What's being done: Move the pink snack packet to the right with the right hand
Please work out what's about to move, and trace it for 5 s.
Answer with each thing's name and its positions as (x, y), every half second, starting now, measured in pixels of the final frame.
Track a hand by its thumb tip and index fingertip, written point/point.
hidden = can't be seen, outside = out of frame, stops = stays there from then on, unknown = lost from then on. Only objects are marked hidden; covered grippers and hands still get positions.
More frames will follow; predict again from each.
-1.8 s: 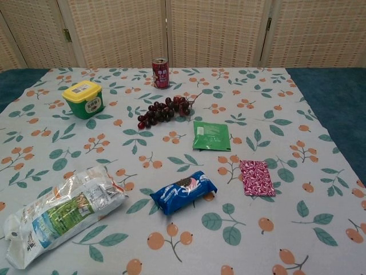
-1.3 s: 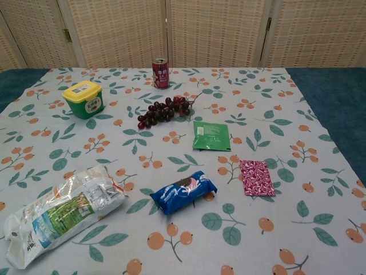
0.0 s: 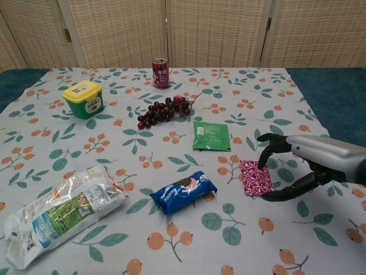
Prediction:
pink patterned snack packet: (257, 178) (257, 178) (274, 178) (305, 180) stops
pink patterned snack packet: hidden hidden hidden (269, 178) (269, 178) (269, 178) (269, 178) (268, 175) (266, 166) (264, 157) (261, 149)
right robot hand: (262, 196)/(260, 168) (251, 201)/(250, 175) (270, 203)/(268, 177) (301, 203)/(299, 177) (283, 205)/(280, 177) (284, 202)/(276, 168) (285, 197)/(274, 161) (276, 192)/(267, 158) (272, 183)/(264, 151) (269, 172)/(263, 142) (268, 163)/(264, 134)

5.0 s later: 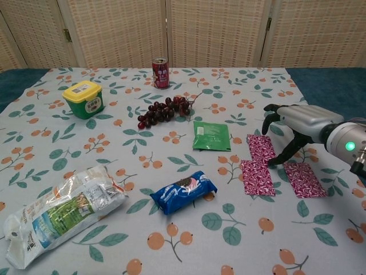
pink patterned snack packet: (257, 178) (257, 178) (257, 178) (257, 178) (257, 177) (256, 178) (254, 179) (252, 181) (251, 181) (257, 174) (284, 166)
right robot hand: (268, 163)/(264, 134) (264, 159)/(260, 131) (264, 172)/(256, 141) (265, 193)/(253, 158) (261, 194)/(251, 159) (259, 196)/(250, 160) (256, 197)/(248, 162) (254, 198)/(247, 163) (253, 198)/(247, 163) (258, 191)/(253, 156) (288, 184)/(278, 149)

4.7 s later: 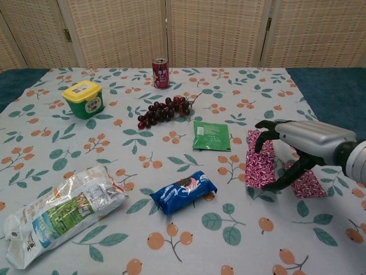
pink patterned snack packet: (260, 169) (297, 166) (301, 176) (302, 177) stops
right robot hand: (262, 187)/(256, 152) (303, 183)/(290, 147) (307, 193)/(291, 158) (310, 193)/(293, 158) (311, 195)/(292, 156) (295, 174)/(283, 138) (270, 159)/(265, 128) (259, 156)/(257, 127) (258, 156)/(257, 128) stops

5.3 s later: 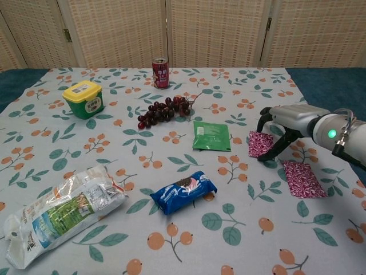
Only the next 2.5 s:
pink patterned snack packet: (261, 145) (273, 140) (307, 165) (301, 172) (303, 178) (303, 179)
right robot hand: (258, 158)/(259, 132) (273, 155)/(269, 125) (311, 183)/(298, 148) (306, 192)/(293, 155) (306, 195)/(290, 157) (333, 168)/(318, 124)

